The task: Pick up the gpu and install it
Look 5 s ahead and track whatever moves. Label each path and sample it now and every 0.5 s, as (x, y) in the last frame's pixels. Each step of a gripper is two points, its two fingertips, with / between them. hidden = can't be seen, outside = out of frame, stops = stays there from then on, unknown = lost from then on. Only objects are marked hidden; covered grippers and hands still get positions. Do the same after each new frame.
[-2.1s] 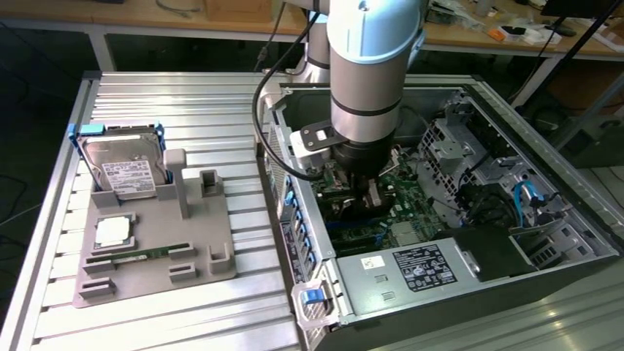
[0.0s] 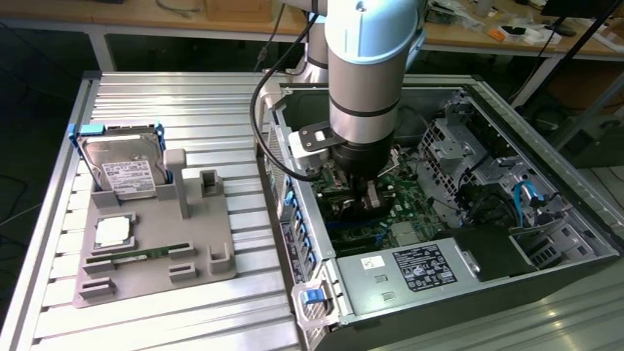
gripper: (355, 201)/(358, 209) (355, 201)/(358, 210) (354, 203)/(357, 212) (354, 204)/(357, 213) (353, 205)/(357, 214) (353, 207)/(356, 215) (352, 208)/(356, 216) (352, 208)/(356, 216) (351, 203)/(357, 220) (350, 198)/(359, 222) (352, 189)/(363, 216)

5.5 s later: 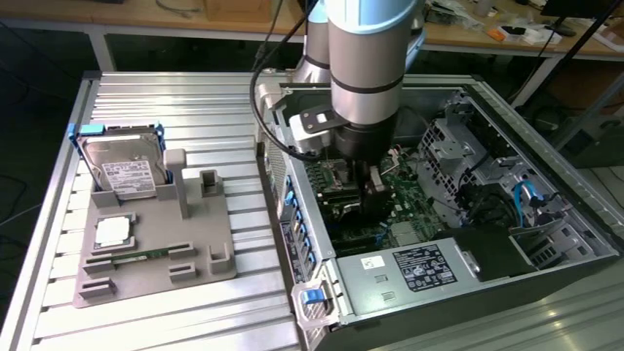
gripper: (355, 181)/(367, 208) (358, 176)/(368, 201) (360, 183)/(366, 196) (365, 188)/(367, 191) (370, 191)/(370, 191) (368, 190)/(368, 191) (370, 191)/(370, 191) (373, 192)/(374, 192) (374, 192)/(374, 192) (365, 192)/(366, 193) (360, 193)/(360, 193)

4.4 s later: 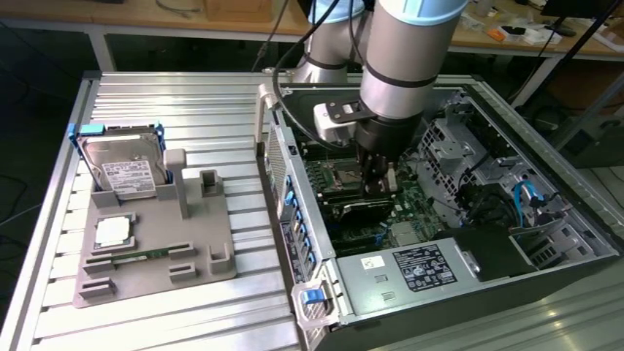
gripper: (367, 192)/(367, 193) (360, 193)/(361, 193) (356, 193)/(356, 194) (354, 194)/(354, 194) (352, 191)/(352, 191) (348, 190)/(348, 191) (345, 192)/(345, 193) (340, 193)/(340, 193) (336, 193)/(337, 194) (327, 195)/(327, 195) (324, 196)/(324, 197)

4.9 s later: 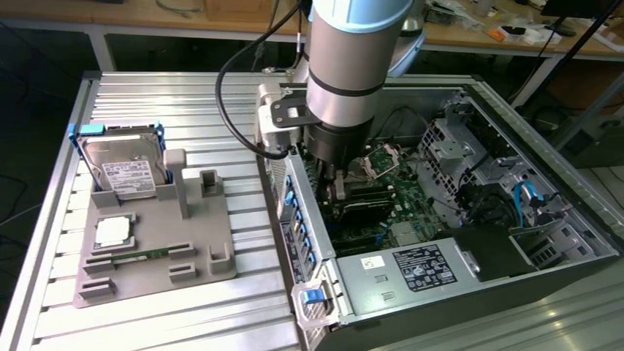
gripper: (324, 196)/(324, 196) (324, 198)/(324, 198) (323, 200)/(323, 200) (321, 201)/(321, 202) (320, 204)/(320, 204) (318, 207)/(318, 207) (318, 207)/(318, 207) (320, 200)/(320, 201) (322, 196)/(322, 196) (322, 196)/(322, 196) (323, 191)/(323, 191)

